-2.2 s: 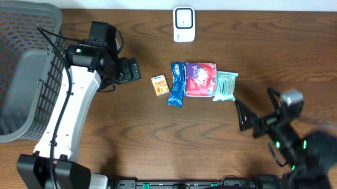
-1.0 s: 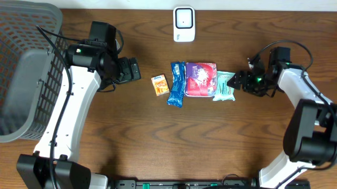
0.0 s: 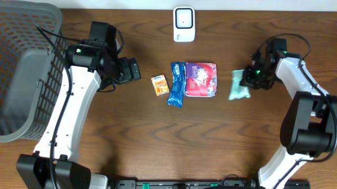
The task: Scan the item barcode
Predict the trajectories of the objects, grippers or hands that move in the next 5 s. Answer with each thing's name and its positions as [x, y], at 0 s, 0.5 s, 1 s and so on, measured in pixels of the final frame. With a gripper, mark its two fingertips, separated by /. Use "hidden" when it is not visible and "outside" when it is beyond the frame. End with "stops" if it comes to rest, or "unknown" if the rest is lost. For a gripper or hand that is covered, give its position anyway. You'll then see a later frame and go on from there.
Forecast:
mint green wipes packet: [240, 85] [275, 85] [276, 89] [276, 91] [275, 92] [275, 92] [271, 90] [267, 88] [264, 87] [265, 86] [268, 80]
robot's right gripper: [245, 82]/[245, 82] [273, 78]/[273, 78] [251, 80]/[268, 81] [287, 77]/[287, 77] [275, 90]/[275, 90] [264, 83]/[264, 83] [285, 89]/[285, 89] [277, 91]/[277, 91] [280, 75]/[280, 75] [267, 90]/[267, 90] [267, 77]/[269, 78]

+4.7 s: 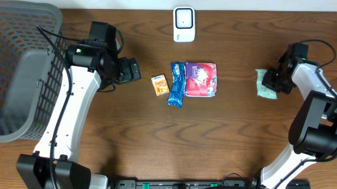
mint green wipes packet: [267, 84] [268, 77] [268, 77] [262, 71] [258, 67] [258, 67] [258, 67] [258, 67] [258, 67] hidden hidden
purple and red packet: [201, 79] [201, 79] [201, 79] [201, 79] [201, 79] [201, 79] [201, 79] [201, 79] [201, 79] [201, 79] [209, 75]
robot's right gripper: [267, 85]/[268, 85] [269, 75]/[271, 76] [274, 82]/[277, 83] [267, 72]/[270, 73] [265, 68]/[267, 68] [264, 62]/[264, 62] [261, 69]/[261, 69] [261, 66]/[264, 66] [216, 72]/[233, 76] [205, 78]/[215, 81] [214, 74]/[214, 74]

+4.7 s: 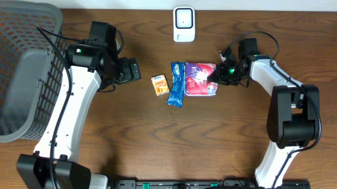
purple and red packet: [201, 79] [214, 72] [227, 65] [219, 71] [207, 72] [203, 73] [203, 73] [203, 72] [202, 72] [209, 70] [230, 67]
robot's right gripper: [209, 79]/[209, 79] [224, 64]/[224, 64] [236, 56]/[236, 56] [206, 67]/[220, 64] [197, 56]/[219, 55] [208, 53]/[232, 54] [207, 72]/[227, 72] [208, 75]/[224, 76] [210, 77]/[215, 77] [222, 74]/[222, 74] [236, 70]/[246, 73]

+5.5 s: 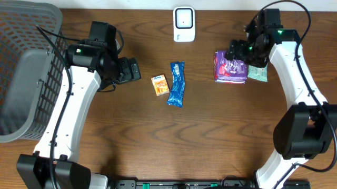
mint green wipes packet: [258, 67] [258, 67] [258, 67] [258, 67] [258, 67] [258, 67] [259, 68] [236, 55] [217, 44] [210, 40] [229, 45]
robot's right gripper: [224, 54]/[244, 60] [181, 70]/[200, 71] [185, 74]/[207, 77] [251, 56]/[272, 70] [272, 61]/[292, 74] [259, 69]/[270, 77] [262, 73]/[262, 73] [262, 59]/[262, 59] [220, 47]/[220, 47] [215, 43]/[215, 43] [238, 46]/[238, 46]

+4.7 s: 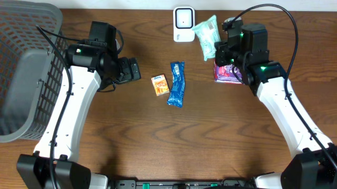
mint green wipes packet: [208, 38] [242, 50] [277, 62] [275, 74] [264, 79] [264, 82] [264, 82] [269, 66] [274, 49] [273, 47] [276, 46]
robot's right gripper: [217, 44]/[217, 44] [266, 49]/[266, 49] [286, 69]/[286, 69] [272, 82]/[274, 82] [246, 77]/[265, 76] [272, 66]/[285, 69] [262, 76]/[269, 78] [271, 72]/[271, 72] [260, 26]/[261, 26] [283, 41]/[294, 48] [272, 51]/[281, 59]

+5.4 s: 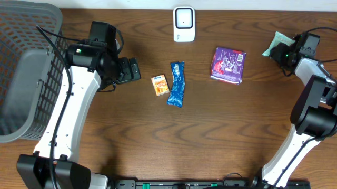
mint green wipes packet: [279, 45] [279, 44] [263, 38] [262, 74] [262, 74] [261, 74] [264, 74] [263, 53] [232, 29] [181, 13] [193, 11]
robot's right gripper: [272, 50]/[281, 56] [275, 51]/[275, 51] [270, 27]/[270, 27] [242, 21]/[248, 23] [263, 55]/[282, 69] [261, 71]/[276, 82] [261, 78]/[263, 80] [262, 70]/[262, 70] [230, 9]/[230, 9] [178, 18]/[178, 18] [194, 16]/[194, 16]

